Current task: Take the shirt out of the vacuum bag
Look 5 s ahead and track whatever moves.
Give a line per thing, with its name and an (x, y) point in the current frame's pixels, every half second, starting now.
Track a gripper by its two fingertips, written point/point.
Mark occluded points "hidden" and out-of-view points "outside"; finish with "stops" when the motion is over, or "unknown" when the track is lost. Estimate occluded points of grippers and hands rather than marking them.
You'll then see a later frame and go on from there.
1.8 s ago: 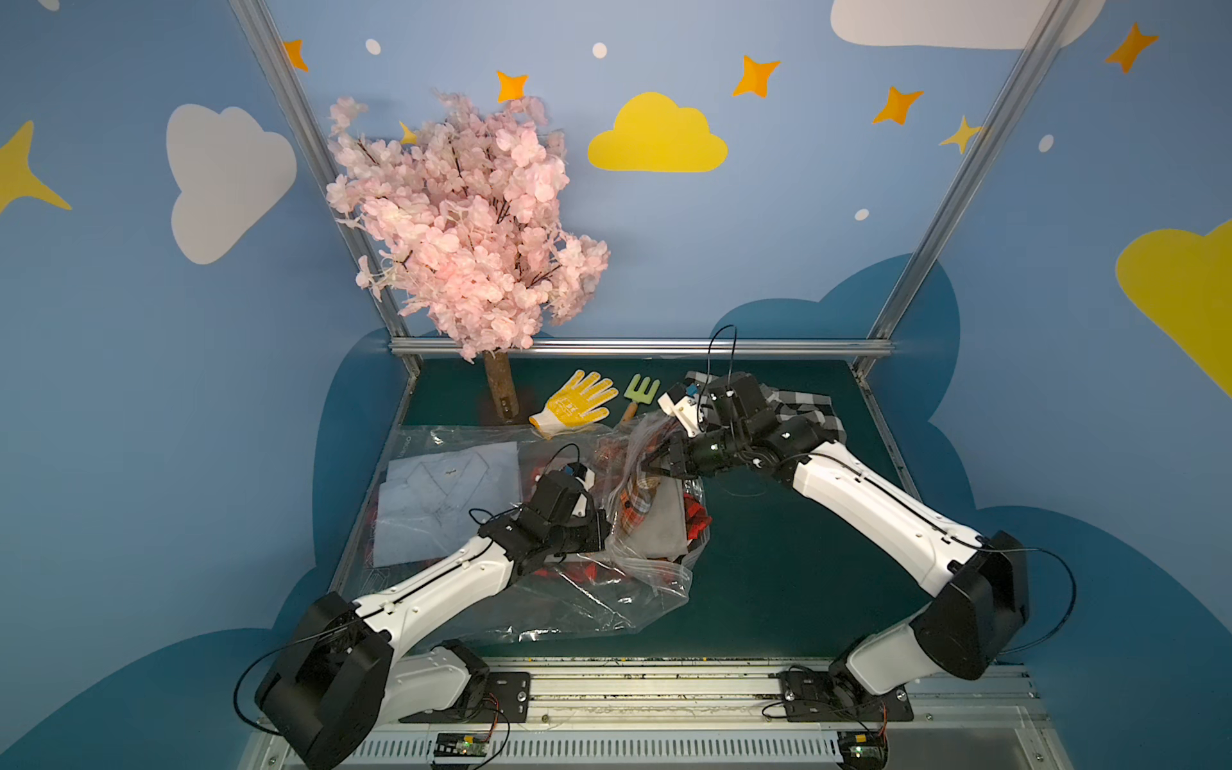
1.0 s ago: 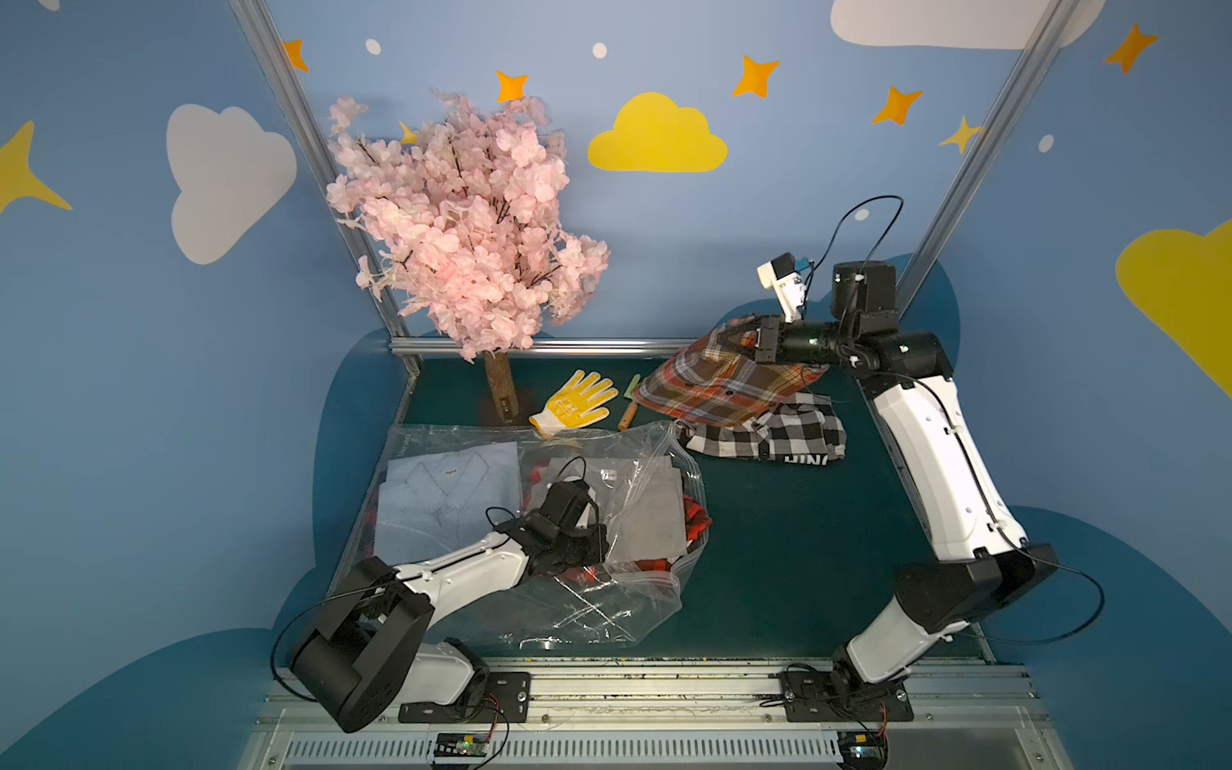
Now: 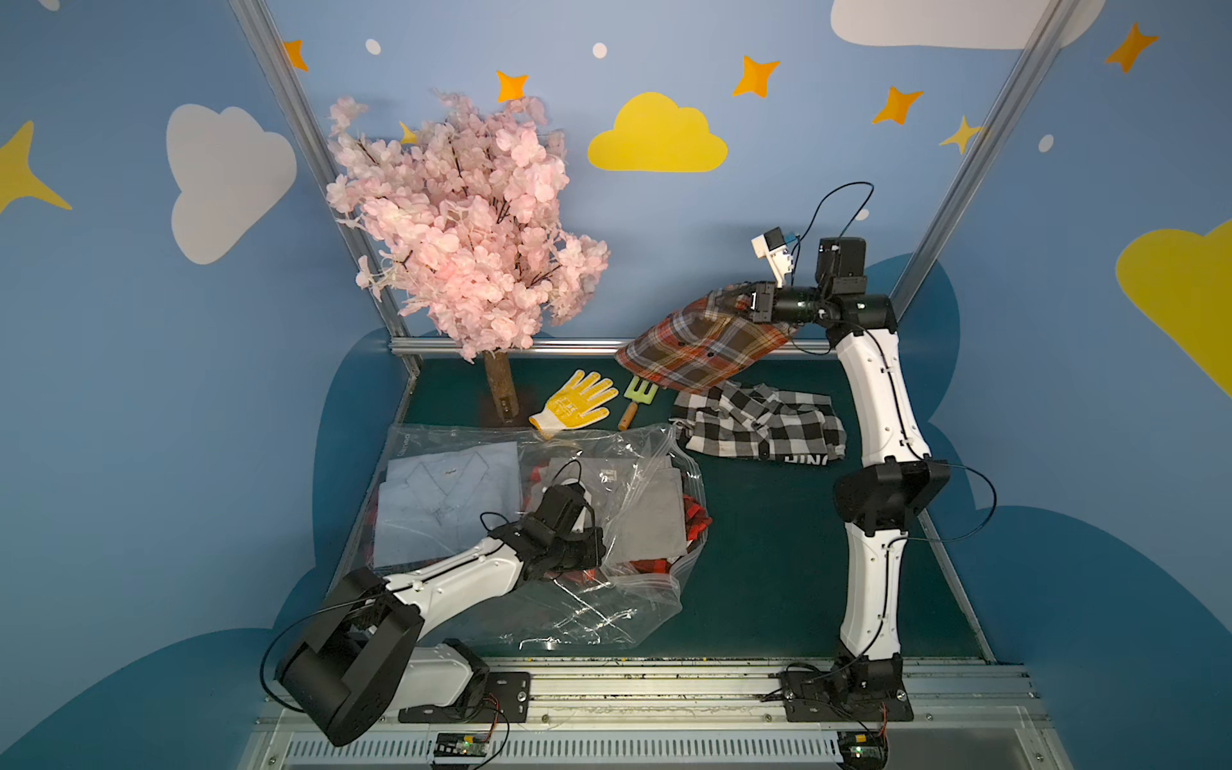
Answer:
brown and orange plaid shirt: (706, 341) (706, 391) (712, 420) (724, 446) (731, 454) (731, 454) (728, 454) (725, 453) (719, 441) (719, 409) (734, 403)
robot's right gripper: (715, 301)/(715, 301) (710, 367)/(711, 367) (735, 413)/(736, 413) (747, 494)/(759, 498) (770, 503)/(790, 525) (778, 495)/(799, 523) (765, 466)/(784, 492) (765, 474)/(767, 475) (748, 430)/(749, 431) (736, 375)/(738, 375) (771, 372)/(772, 372)

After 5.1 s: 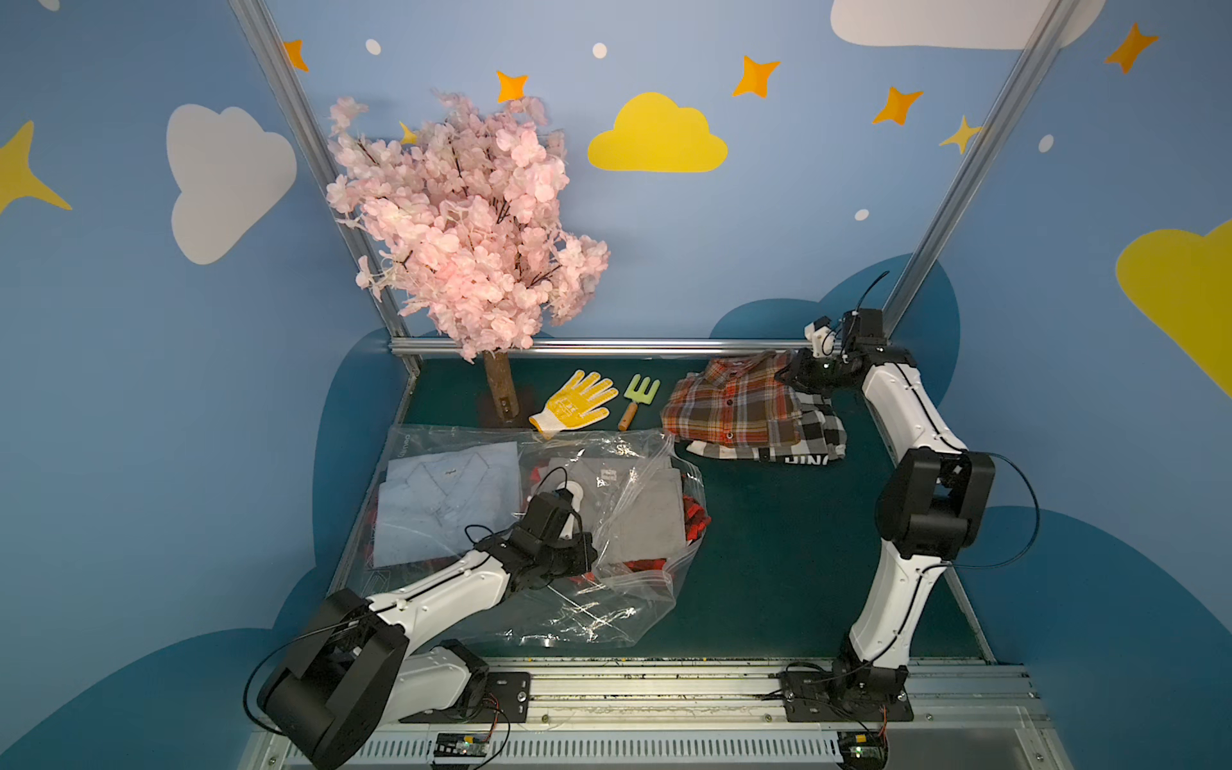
brown and orange plaid shirt: (737, 402) (747, 408) (758, 418) stops
robot's left gripper: (595, 554)/(595, 554) (595, 555)/(595, 555) (596, 556)/(596, 556) (598, 547)/(598, 547) (605, 547)/(605, 547) (617, 557)/(617, 557) (628, 564)/(629, 564) (633, 568)/(633, 568) stops
robot's right gripper: (775, 375)/(776, 375) (794, 379)/(796, 380) (815, 374)/(838, 385) (747, 401)/(765, 412) (679, 501)/(691, 510) (670, 516)/(682, 523) (674, 525)/(687, 531) (661, 528)/(670, 533) (657, 525)/(661, 527) stops

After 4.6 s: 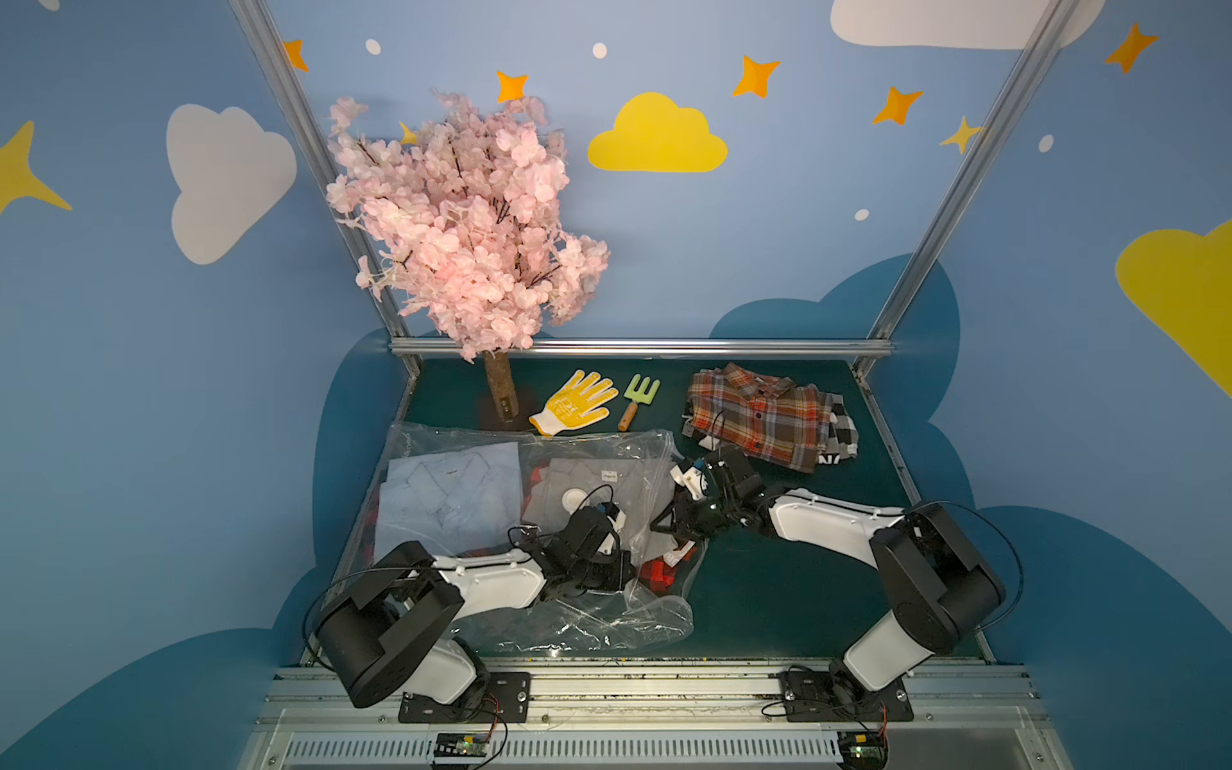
grey shirt: (612, 508) (617, 503) (622, 497) (627, 499) (632, 519) stops
robot's left gripper: (635, 572)/(636, 572) (634, 572)/(634, 572) (621, 553)/(621, 553) (614, 547)/(614, 547) (616, 552)/(616, 552) (619, 556)/(619, 556) (626, 562)/(626, 562) (631, 566)/(631, 566) stops
robot's right gripper: (651, 527)/(659, 530) (654, 533)/(654, 533) (652, 512)/(653, 512) (652, 503)/(652, 503) (675, 566)/(684, 569) (679, 568)/(695, 573) (673, 574)/(688, 580) (671, 571)/(685, 576) (671, 575)/(686, 581) (667, 562)/(681, 567) (664, 560)/(678, 566)

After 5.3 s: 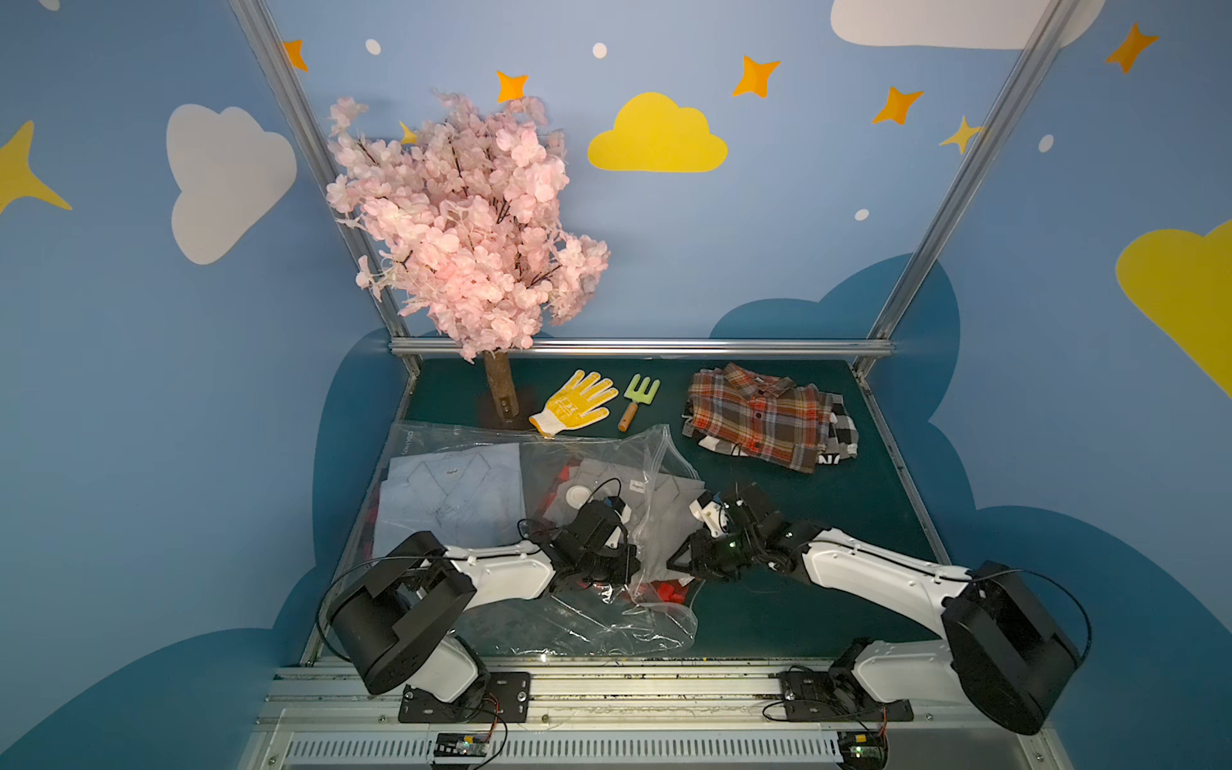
grey shirt: (629, 520) (629, 517) (648, 501) (679, 465) (711, 426) (697, 391) (703, 368) (710, 335) stops
red and black checked shirt: (629, 537) (629, 537) (654, 535) (659, 533) stops
robot's right gripper: (668, 564)/(681, 569) (673, 557)/(673, 557) (675, 522)/(675, 522) (683, 467)/(684, 467) (713, 385)/(713, 385) (701, 333)/(701, 333) (712, 308)/(712, 308) (732, 275)/(732, 275) (732, 276)/(732, 276) (735, 270)/(735, 270) (724, 262)/(724, 262)

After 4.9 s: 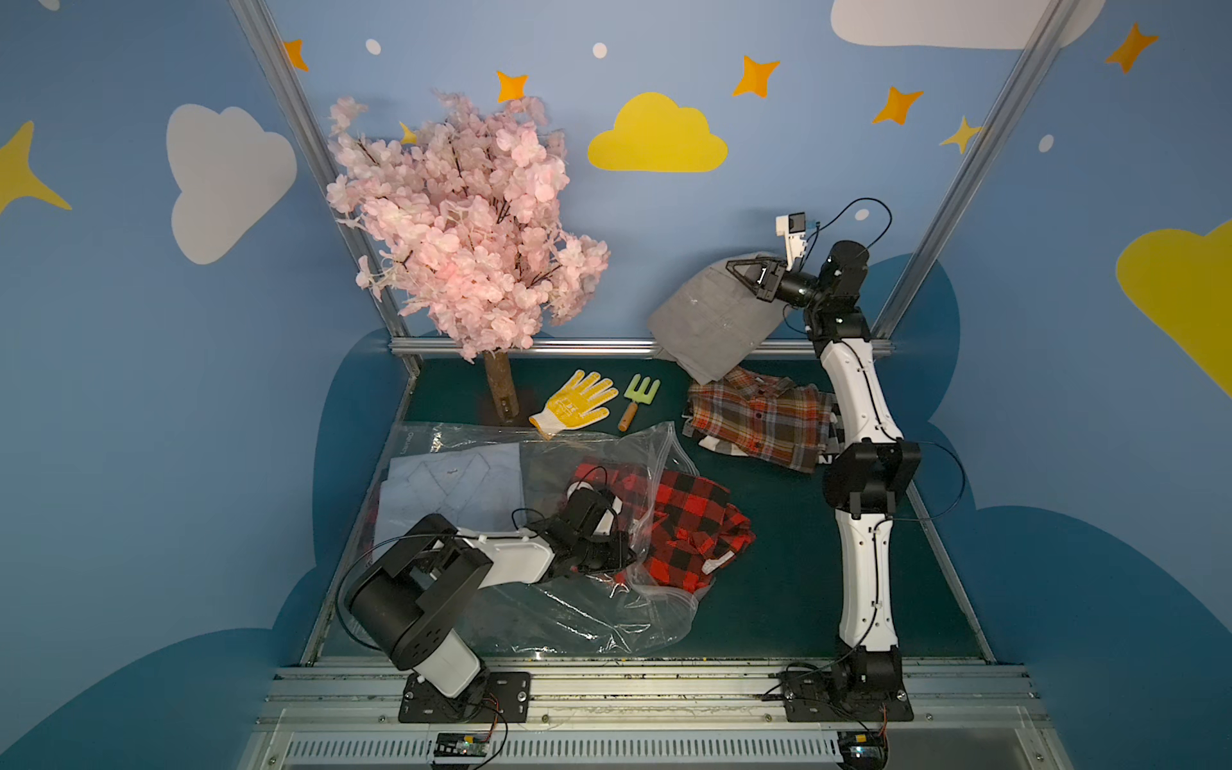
grey shirt: (716, 320) (715, 361) (724, 404) (733, 434) (736, 446) (737, 447) (737, 447) (737, 446) (735, 445) (730, 437) (737, 420)
robot's right gripper: (727, 263)/(727, 263) (712, 340)/(712, 340) (754, 385)/(754, 385) (754, 470)/(766, 476) (774, 496)/(789, 517) (781, 486)/(796, 509) (775, 468)/(789, 485) (771, 463)/(788, 483) (776, 480)/(776, 480) (765, 442)/(766, 442) (778, 407)/(778, 408)

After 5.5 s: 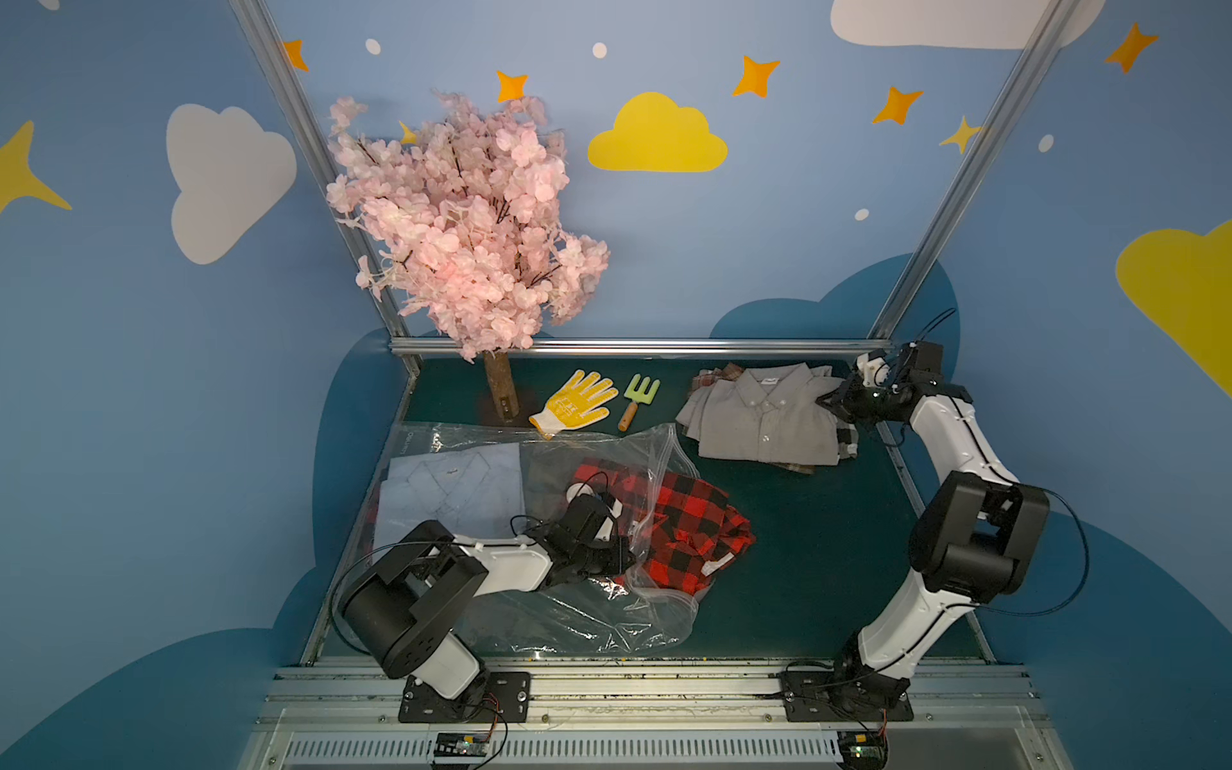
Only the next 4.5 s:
robot's right gripper: (819, 400)/(819, 400) (829, 419)/(829, 420) (845, 411)/(857, 431) (814, 440)/(830, 460) (753, 521)/(771, 538) (722, 568)/(743, 583) (715, 557)/(735, 573) (705, 546)/(725, 561) stops

